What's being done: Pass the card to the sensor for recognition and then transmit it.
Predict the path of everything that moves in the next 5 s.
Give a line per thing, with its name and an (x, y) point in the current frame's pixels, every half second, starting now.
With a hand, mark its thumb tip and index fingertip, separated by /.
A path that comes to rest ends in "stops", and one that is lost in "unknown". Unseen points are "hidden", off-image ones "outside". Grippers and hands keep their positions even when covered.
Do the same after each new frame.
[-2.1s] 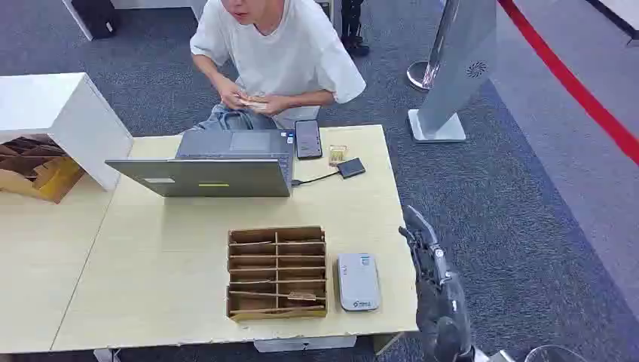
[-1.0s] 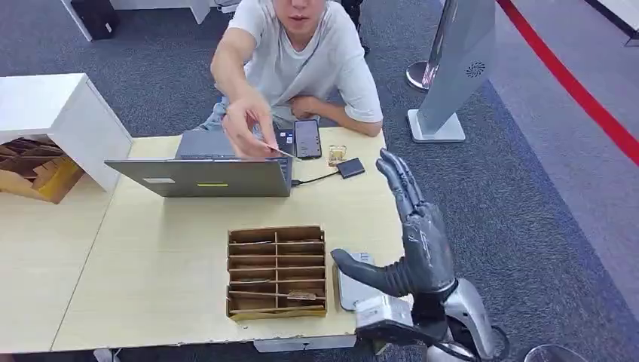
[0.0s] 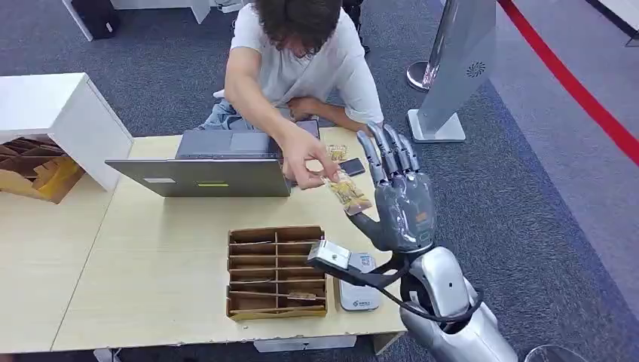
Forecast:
yellow patterned card: (347, 193) (342, 198) (337, 204) (334, 225) (330, 256) (330, 278) (331, 282) (336, 281) (342, 278) (347, 278) (352, 280)
robot hand: (348, 213)/(360, 132) (345, 211)/(350, 158) (341, 210)/(340, 185) (340, 228)/(336, 214) (340, 260)/(336, 244) (341, 281)/(337, 264) (343, 284)/(339, 267) (348, 283)/(343, 267) (354, 281)/(350, 266) (359, 281)/(355, 266) (364, 283)/(360, 268)
human hand on the left: (323, 180)/(337, 178) (317, 149)/(329, 147) (312, 118)/(321, 116) (296, 107)/(300, 109) (273, 110)/(272, 118) (252, 117)/(247, 127) (218, 124)/(210, 131) (209, 125)/(201, 131) (228, 123)/(227, 131) (210, 125)/(212, 134) (202, 128)/(192, 132)
human hand on the right: (290, 103)/(293, 113) (291, 103)/(293, 113) (293, 104)/(293, 114) (292, 104)/(293, 114) (288, 104)/(291, 114) (288, 105)/(291, 115) (288, 106)/(291, 116) (287, 106)/(291, 117) (287, 105)/(291, 116) (284, 105)/(290, 117) (276, 108)/(285, 119)

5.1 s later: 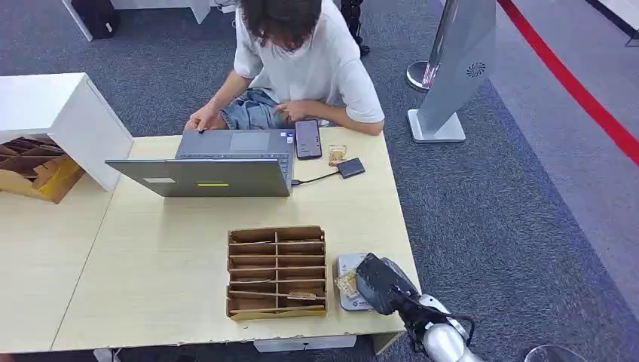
human hand on the left: (201, 128)/(188, 131) (196, 130)/(183, 132) (191, 132)/(178, 134) (188, 133)/(175, 135) (189, 132)/(176, 133) (190, 129)/(178, 131) (192, 127)/(180, 129) (192, 127)/(180, 129) (248, 112)/(241, 118) (292, 107)/(289, 118) (303, 111)/(301, 125)
human hand on the right: (275, 109)/(284, 119) (272, 109)/(287, 123) (270, 110)/(290, 128) (268, 109)/(293, 131) (268, 104)/(293, 128) (270, 100)/(293, 126) (272, 99)/(294, 125) (273, 100)/(294, 125) (292, 104)/(300, 120) (306, 107)/(306, 117) (303, 105)/(304, 115)

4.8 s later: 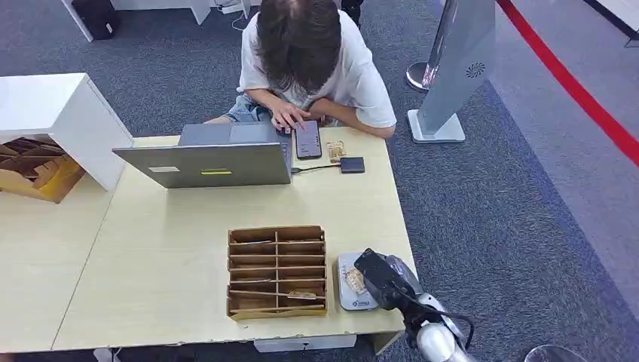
yellow patterned card: (363, 278) (365, 275) (370, 249) (374, 223) (370, 199) (356, 187) (327, 169) (294, 112) (289, 104) hidden hidden
robot hand: (374, 280)/(370, 266) (376, 277)/(372, 263) (377, 251)/(374, 238) (377, 225)/(376, 213) (372, 202)/(370, 190) (358, 193)/(356, 177) (329, 200)/(332, 161) (309, 222)/(329, 150) (305, 246)/(321, 171) (302, 262)/(307, 192) (304, 271)/(298, 204)
human hand on the left: (307, 114)/(304, 128) (298, 106)/(297, 120) (310, 118)/(308, 135) (323, 130)/(320, 151) (339, 158)/(331, 183) (348, 176)/(346, 194) (326, 165)/(333, 176) (282, 107)/(287, 114) (284, 101)/(284, 110) (296, 109)/(294, 119) (304, 114)/(301, 125)
human hand on the right: (309, 108)/(309, 117) (294, 101)/(298, 112) (291, 102)/(296, 112) (289, 103)/(295, 112) (286, 106)/(293, 114) (286, 104)/(294, 115) (285, 105)/(291, 114) (283, 111)/(280, 109) (287, 105)/(284, 112) (290, 102)/(292, 112) (293, 102)/(297, 112)

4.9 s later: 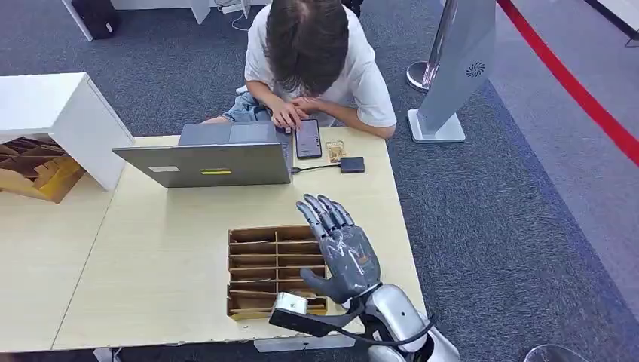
robot hand: (303, 271)/(298, 204) (309, 270)/(300, 206) (310, 264)/(301, 202) (308, 264)/(298, 207) (306, 263)/(295, 211) (304, 263)/(292, 216) (299, 271)/(287, 228) (297, 265)/(288, 233) (297, 257)/(291, 236) (297, 250)/(294, 238) (296, 249)/(294, 239)

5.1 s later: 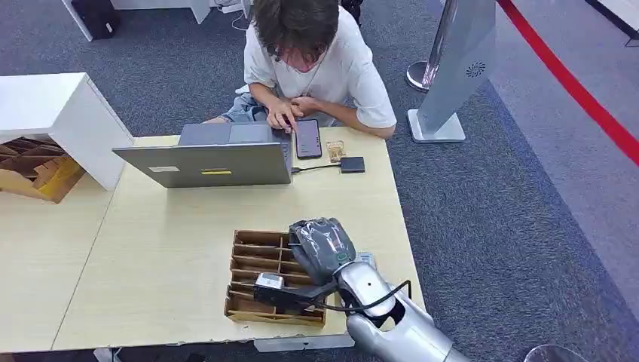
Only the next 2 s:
yellow patterned card: (303, 245) (295, 239) (278, 222) (276, 204) (281, 194)
robot hand: (296, 249)/(294, 239) (284, 241)/(283, 232) (284, 231)/(283, 222) (290, 214)/(288, 205) (296, 201)/(293, 193)
human hand on the left: (302, 114)/(297, 132) (293, 108)/(289, 124) (280, 99)/(268, 110) (287, 134)/(261, 152) (299, 171)/(263, 199)

